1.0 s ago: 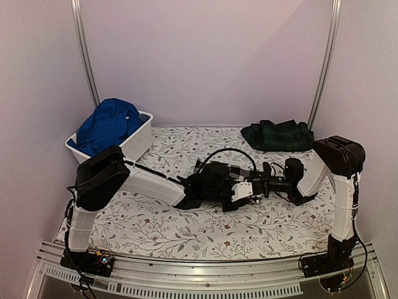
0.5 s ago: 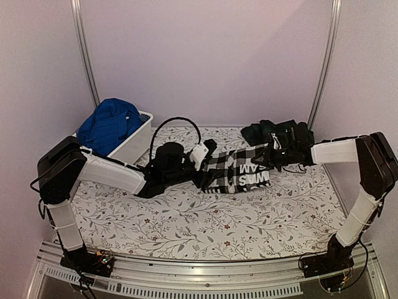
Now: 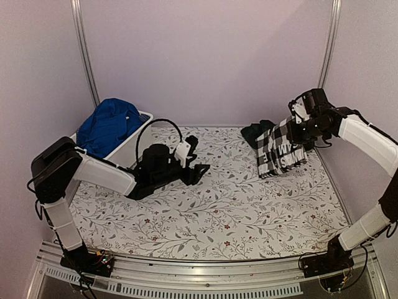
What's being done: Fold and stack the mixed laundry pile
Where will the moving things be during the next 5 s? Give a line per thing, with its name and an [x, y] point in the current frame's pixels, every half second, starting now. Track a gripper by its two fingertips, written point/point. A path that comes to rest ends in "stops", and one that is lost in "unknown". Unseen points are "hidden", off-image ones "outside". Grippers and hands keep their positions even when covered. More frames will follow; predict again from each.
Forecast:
black-and-white checked shirt: [281, 149] [263, 169] [246, 185] [236, 189] [231, 189] [211, 189] [200, 190] [200, 190] [202, 187] [205, 187] [207, 186]
robot's left gripper: [196, 156]/[209, 166] [181, 154]/[194, 162] [160, 145]/[174, 148] [182, 152]/[192, 157] [215, 191]/[221, 195] [184, 172]/[192, 174] [198, 169]/[206, 177] [214, 210]/[215, 223] [224, 211]/[224, 211] [235, 196]/[235, 196] [237, 197]/[237, 197]
robot's right gripper: [288, 137]/[289, 137] [279, 153]/[281, 152] [214, 197]/[223, 188] [218, 153]/[230, 151] [244, 178]/[253, 177] [222, 200]/[230, 200] [239, 177]/[246, 178] [244, 190]/[249, 194] [245, 191]/[250, 200] [241, 186]/[244, 199] [230, 180]/[232, 189]

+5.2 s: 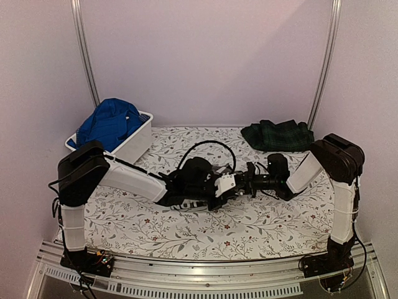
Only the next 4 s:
black-and-white checked shirt: [208, 186] [227, 151] [244, 136] [258, 131] [272, 127] [282, 129] [286, 131] stops
robot's left gripper: [237, 195]/[237, 197] [213, 173]/[222, 189] [203, 174]/[216, 190] [202, 173]/[215, 191] [202, 172]/[216, 191] [205, 170]/[219, 188] [204, 167]/[219, 184] [181, 145]/[200, 154] [162, 113]/[183, 114]
robot's right gripper: [229, 182]/[229, 184] [236, 144]/[236, 145] [255, 121]/[256, 121] [269, 118]/[270, 118] [289, 111]/[290, 111] [301, 120]/[301, 119] [298, 128]/[315, 124] [308, 105]/[327, 105] [276, 119]/[290, 123]

